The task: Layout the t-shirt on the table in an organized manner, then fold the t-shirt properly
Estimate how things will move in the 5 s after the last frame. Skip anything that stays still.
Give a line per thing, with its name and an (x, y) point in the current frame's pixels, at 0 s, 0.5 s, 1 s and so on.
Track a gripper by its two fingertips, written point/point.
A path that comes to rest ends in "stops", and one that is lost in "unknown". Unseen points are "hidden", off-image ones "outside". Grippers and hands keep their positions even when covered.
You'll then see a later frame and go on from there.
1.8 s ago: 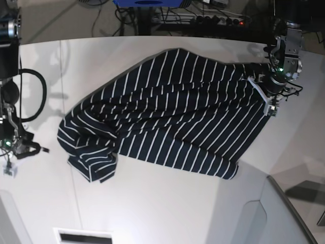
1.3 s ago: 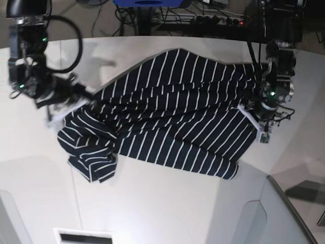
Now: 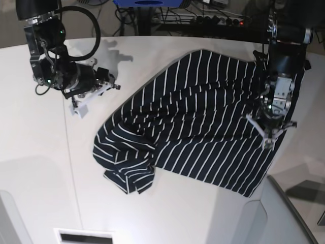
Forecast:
navy striped t-shirt: (198, 124) (198, 124) (198, 124) (179, 119) (165, 125) (161, 129) (161, 129) (161, 129) (161, 129) (161, 129) (162, 136)
robot's left gripper: (264, 135)/(263, 134) (273, 121)/(273, 121) (273, 118)/(273, 118) (266, 125)/(265, 125) (243, 146)/(243, 146) (242, 152)/(241, 151) (248, 134)/(239, 130) (247, 93)/(229, 76) (240, 76)/(239, 75) (241, 82)/(241, 81) (241, 86)/(240, 85)
robot's right gripper: (117, 86)/(114, 86) (153, 82)/(140, 81) (160, 90)/(149, 89) (118, 85)/(118, 85) (85, 97)/(85, 97) (92, 105)/(84, 102) (78, 97)/(60, 97) (75, 83)/(57, 83) (75, 85)/(57, 85) (108, 71)/(91, 72) (108, 83)/(107, 83)

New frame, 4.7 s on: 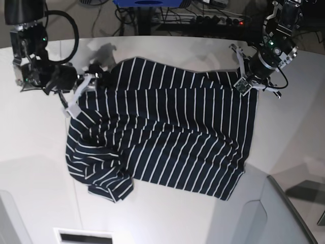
navy striped t-shirt: (160, 130) (163, 140) (165, 150) (161, 151) (160, 151) (160, 152) (165, 153) (170, 156) (167, 149) (166, 132) (163, 134)
robot's left gripper: (241, 86)/(240, 86) (254, 96)/(254, 96) (267, 154)/(266, 154) (262, 155)/(261, 154) (269, 148)/(268, 148) (268, 147)/(267, 147) (269, 151)/(268, 150) (278, 176)/(277, 176) (273, 149)/(273, 148) (268, 96)/(268, 95) (271, 98)/(271, 97)
robot's right gripper: (114, 84)/(98, 85) (111, 90)/(111, 90) (102, 148)/(102, 148) (114, 165)/(107, 165) (130, 111)/(104, 118) (149, 114)/(125, 121) (108, 115)/(107, 116) (60, 162)/(59, 162) (63, 103)/(62, 103) (80, 62)/(79, 62) (68, 55)/(67, 55)

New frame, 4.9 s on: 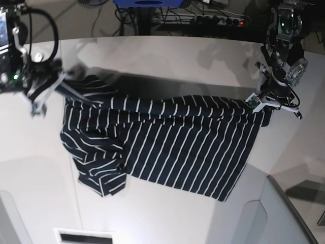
navy striped t-shirt: (162, 138) (165, 117) (167, 113) (159, 132) (152, 151) (147, 185) (109, 186) (90, 175) (92, 173) (90, 172) (85, 170)
robot's left gripper: (272, 106)/(271, 105) (266, 69)/(266, 68) (276, 61)/(276, 60) (276, 87)/(275, 86) (272, 164)/(271, 163) (269, 226)/(268, 225) outside (218, 208)/(218, 207) (165, 177)/(159, 172) (165, 170)/(159, 166) (186, 156)/(182, 154)
robot's right gripper: (57, 78)/(55, 78) (78, 45)/(77, 45) (77, 41)/(76, 41) (61, 77)/(60, 77) (33, 157)/(31, 157) outside outside (8, 200)/(7, 200) (17, 169)/(16, 169) (22, 141)/(21, 141) (10, 118)/(9, 118)

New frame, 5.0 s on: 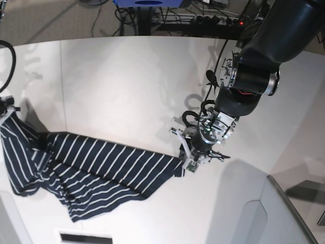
navy striped t-shirt: (85, 170) (85, 170) (88, 168) (99, 161) (113, 138) (114, 138) (116, 138) (117, 138) (122, 138) (130, 139) (131, 138)
robot's left gripper: (186, 156)/(182, 154) (231, 154)/(227, 153) (246, 172)/(245, 172) (239, 170)/(238, 169) (184, 165)/(183, 165) (202, 134)/(202, 134) (222, 128)/(222, 128) (225, 149)/(224, 148) (209, 122)/(208, 121) (227, 125)/(226, 125) (224, 138)/(223, 138)
robot's right gripper: (10, 118)/(9, 118) (2, 131)/outside (85, 171)/(84, 171) (112, 155)/(111, 155) (161, 111)/(160, 111) (147, 164)/(138, 169) (150, 166)/(131, 174) (143, 178)/(124, 185) (123, 181)/(104, 187) (144, 177)/(124, 184) (151, 172)/(132, 178)

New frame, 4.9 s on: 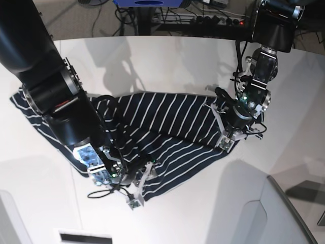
navy striped t-shirt: (131, 139) (132, 136) (133, 133) (133, 129) (134, 122) (134, 115) (136, 117) (137, 125) (137, 132) (136, 135) (136, 135)
robot's left gripper: (222, 136)/(222, 135) (236, 139)/(235, 139) (250, 151)/(238, 149) (280, 155)/(268, 150) (279, 151)/(267, 146) (278, 149)/(266, 144) (290, 132)/(278, 129) (285, 111)/(273, 108) (268, 91)/(257, 89) (241, 90)/(230, 88) (224, 81)/(198, 76)
robot's right gripper: (154, 176)/(134, 183) (144, 168)/(143, 169) (173, 158)/(172, 158) (182, 109)/(181, 110) (185, 80)/(184, 80) (175, 57)/(163, 66) (157, 103)/(152, 106) (163, 119)/(163, 119) (159, 157)/(159, 157) (153, 154)/(152, 155) (88, 141)/(88, 142)

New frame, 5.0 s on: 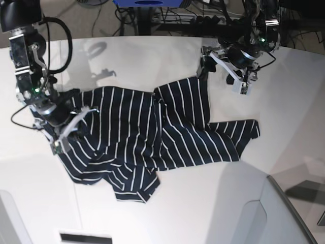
navy striped t-shirt: (136, 135) (136, 135) (136, 134) (138, 133) (140, 131) (141, 130) (141, 132) (141, 137) (143, 142) (145, 142) (146, 143)
robot's left gripper: (224, 81)/(198, 76) (211, 89)/(188, 88) (194, 86)/(193, 86) (220, 91)/(219, 91) (232, 90)/(230, 90) (232, 91)/(231, 90) (231, 87)/(230, 87) (247, 106)/(246, 106) (265, 118)/(264, 118) (265, 129)/(264, 129) (256, 124)/(254, 124)
robot's right gripper: (88, 141)/(88, 142) (76, 127)/(76, 127) (25, 126)/(25, 125) (44, 126)/(30, 122) (38, 139)/(25, 134) (47, 135)/(35, 129) (42, 128)/(42, 128) (33, 147)/(32, 147) (40, 158)/(39, 158) (63, 182)/(62, 182) (79, 175)/(63, 177)

